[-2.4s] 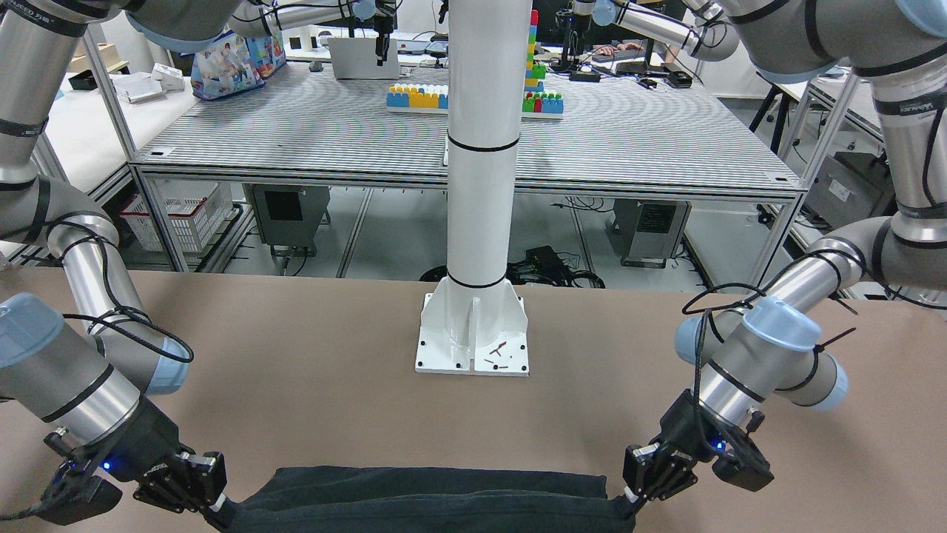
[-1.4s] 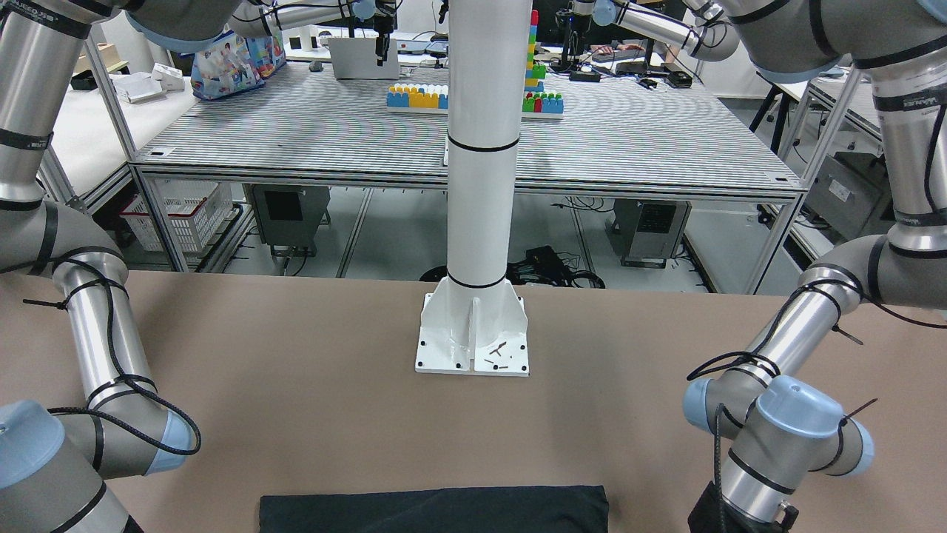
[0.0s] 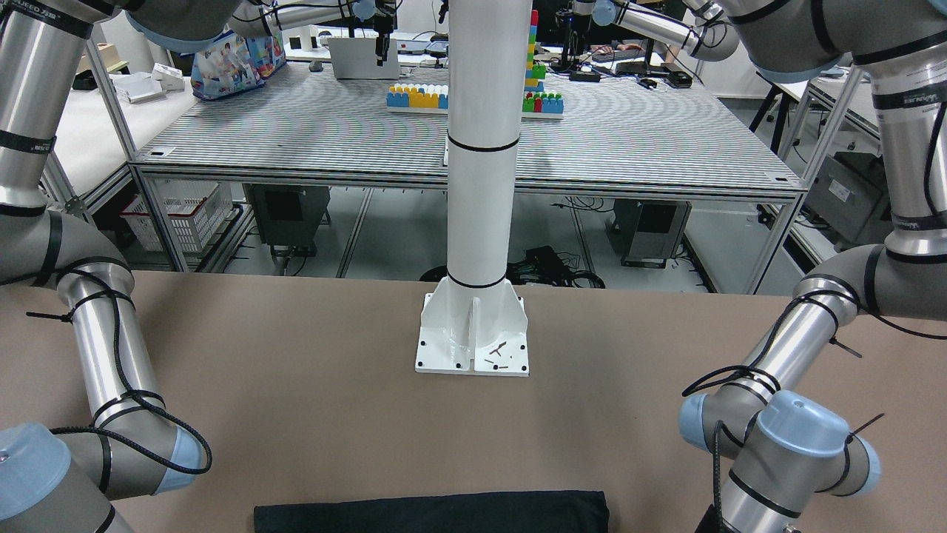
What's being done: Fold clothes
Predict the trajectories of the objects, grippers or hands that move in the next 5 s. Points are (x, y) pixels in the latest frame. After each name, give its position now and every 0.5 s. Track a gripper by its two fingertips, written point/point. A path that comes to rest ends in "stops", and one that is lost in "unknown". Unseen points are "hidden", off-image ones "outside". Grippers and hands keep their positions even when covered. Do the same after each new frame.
black garment: (435, 514) (435, 514) (435, 514) (435, 514) (435, 514) (435, 514) (434, 509) (431, 493) (431, 480) (434, 472) (436, 467)
left gripper: outside outside (271, 526)/(262, 532) (277, 524)/(268, 531) (288, 521)/(277, 530) (288, 516)/(279, 524) (292, 492)/(287, 498) (338, 428)/(334, 434) (376, 382)/(369, 390) (400, 366)/(381, 381) (405, 369)/(378, 387)

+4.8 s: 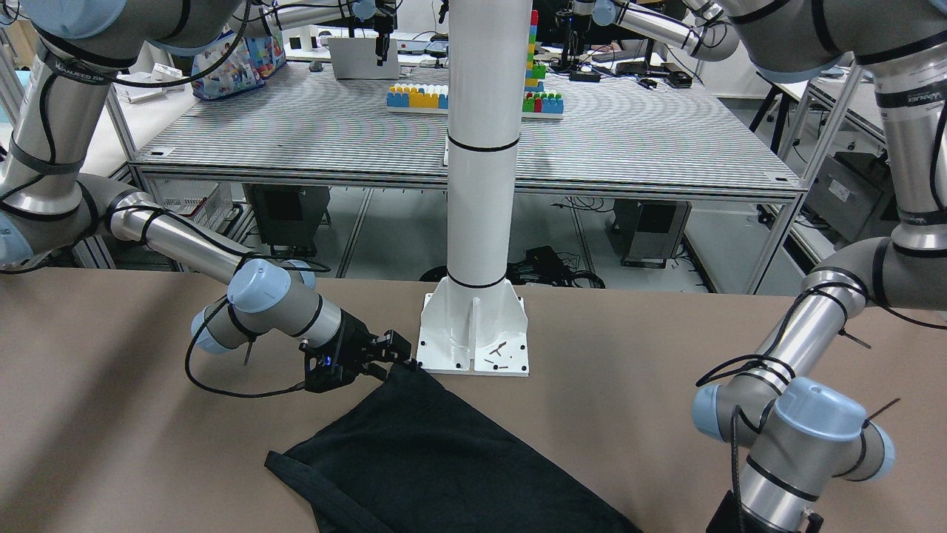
black garment: (436, 468) (435, 467) (434, 466) (434, 465) (434, 465) (434, 465) (434, 465) (447, 473) (460, 481) stops
left gripper: (413, 357)/(388, 376) (396, 382)/(367, 399) (380, 408)/(346, 423) (365, 429)/(328, 443) (363, 429)/(326, 443) (360, 429)/(324, 443) (358, 430)/(322, 443) (355, 440)/(315, 450) (352, 451)/(309, 457) (354, 464)/(305, 469) (357, 472)/(305, 477)

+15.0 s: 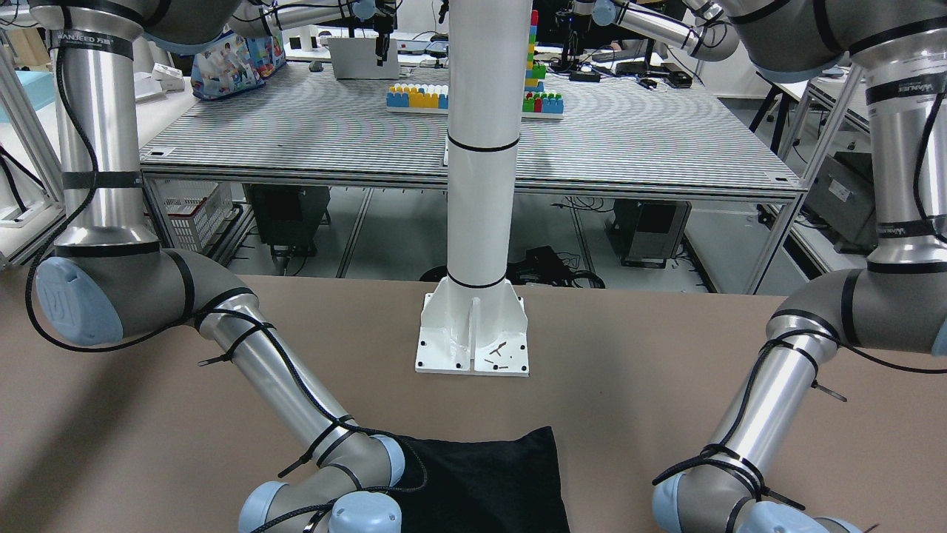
black garment: (454, 484) (454, 484) (454, 484) (454, 484) (452, 486) (449, 488) (448, 489) (448, 489) (445, 490) (440, 492) (436, 494)

